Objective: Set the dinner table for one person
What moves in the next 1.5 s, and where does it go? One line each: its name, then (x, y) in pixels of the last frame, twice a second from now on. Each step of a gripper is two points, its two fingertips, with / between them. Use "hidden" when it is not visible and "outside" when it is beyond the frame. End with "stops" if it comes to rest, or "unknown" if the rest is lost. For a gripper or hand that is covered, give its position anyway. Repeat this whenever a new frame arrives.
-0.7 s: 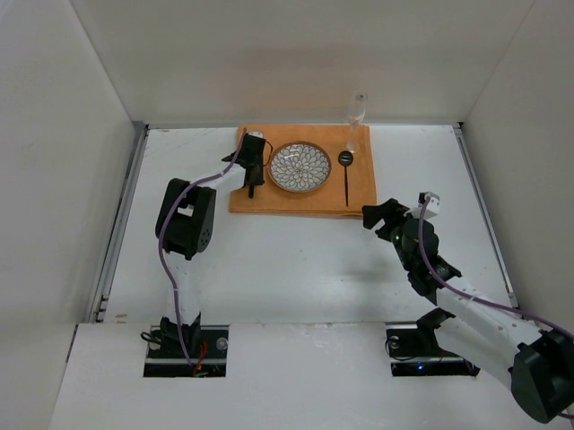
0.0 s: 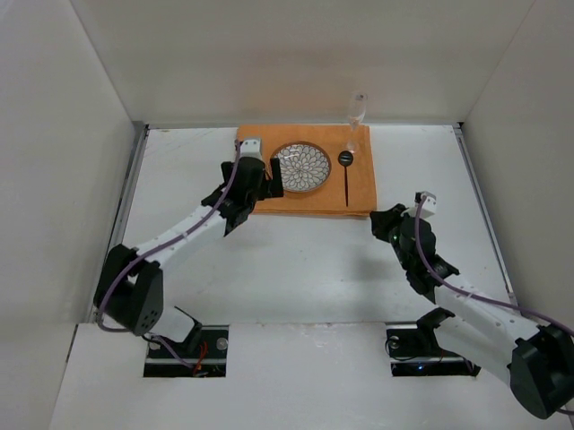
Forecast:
robot's left gripper: (244, 183)/(277, 181) (231, 245)/(262, 239) (218, 255)/(248, 242) (202, 260)/(227, 239)
robot's right gripper: (372, 212)/(372, 212) (364, 208)/(380, 215) stops

